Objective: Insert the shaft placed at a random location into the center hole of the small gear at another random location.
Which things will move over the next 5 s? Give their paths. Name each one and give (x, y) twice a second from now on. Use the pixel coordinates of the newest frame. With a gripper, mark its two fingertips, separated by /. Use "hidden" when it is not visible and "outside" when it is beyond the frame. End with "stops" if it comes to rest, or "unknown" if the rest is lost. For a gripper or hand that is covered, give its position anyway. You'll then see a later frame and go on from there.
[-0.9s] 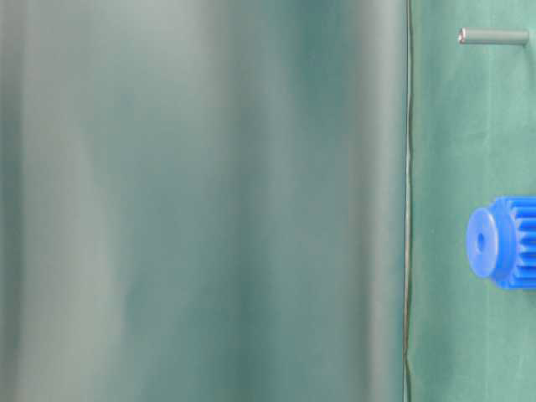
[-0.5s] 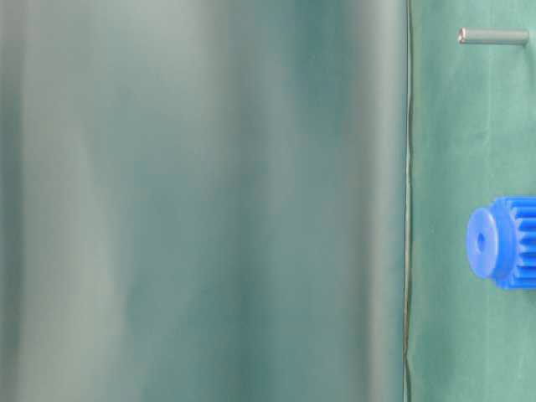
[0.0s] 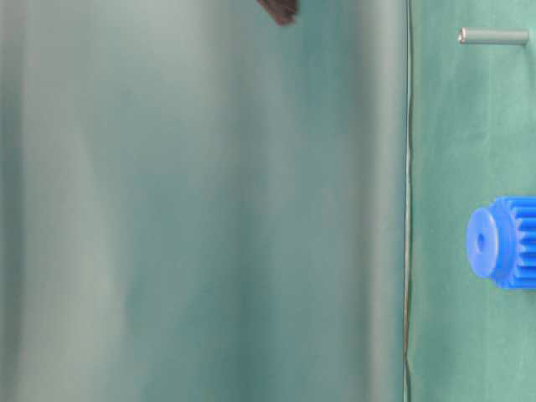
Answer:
silver metal shaft: (493, 36) (493, 36) (493, 36) (492, 35) (478, 38) (400, 43) (398, 69) (394, 170) (388, 227) (400, 237) (419, 242)
black robot gripper: (289, 22)/(282, 22) (432, 38)/(410, 41) (479, 44)/(449, 44) (469, 50)/(461, 50) (451, 53)/(445, 53) (374, 59)/(369, 58) (372, 86)/(367, 84) (367, 188)/(363, 185) (360, 244)/(356, 239) (372, 254)/(368, 249) (391, 261)/(386, 256)

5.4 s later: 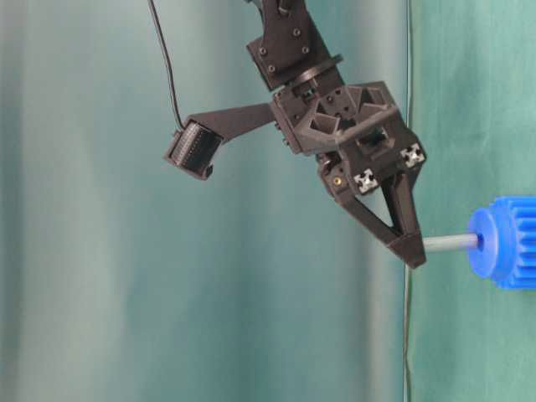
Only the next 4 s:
silver metal shaft: (445, 243) (441, 244) (421, 247) (412, 248) (447, 245) (481, 244) hidden hidden hidden
black robot gripper: (416, 265)/(411, 260) (412, 266)/(407, 261) (392, 267)/(387, 262) (383, 267)/(379, 262) (417, 266)/(412, 260) (453, 265)/(447, 260) (464, 265)/(453, 257) (475, 264)/(459, 254) (482, 264)/(463, 253)

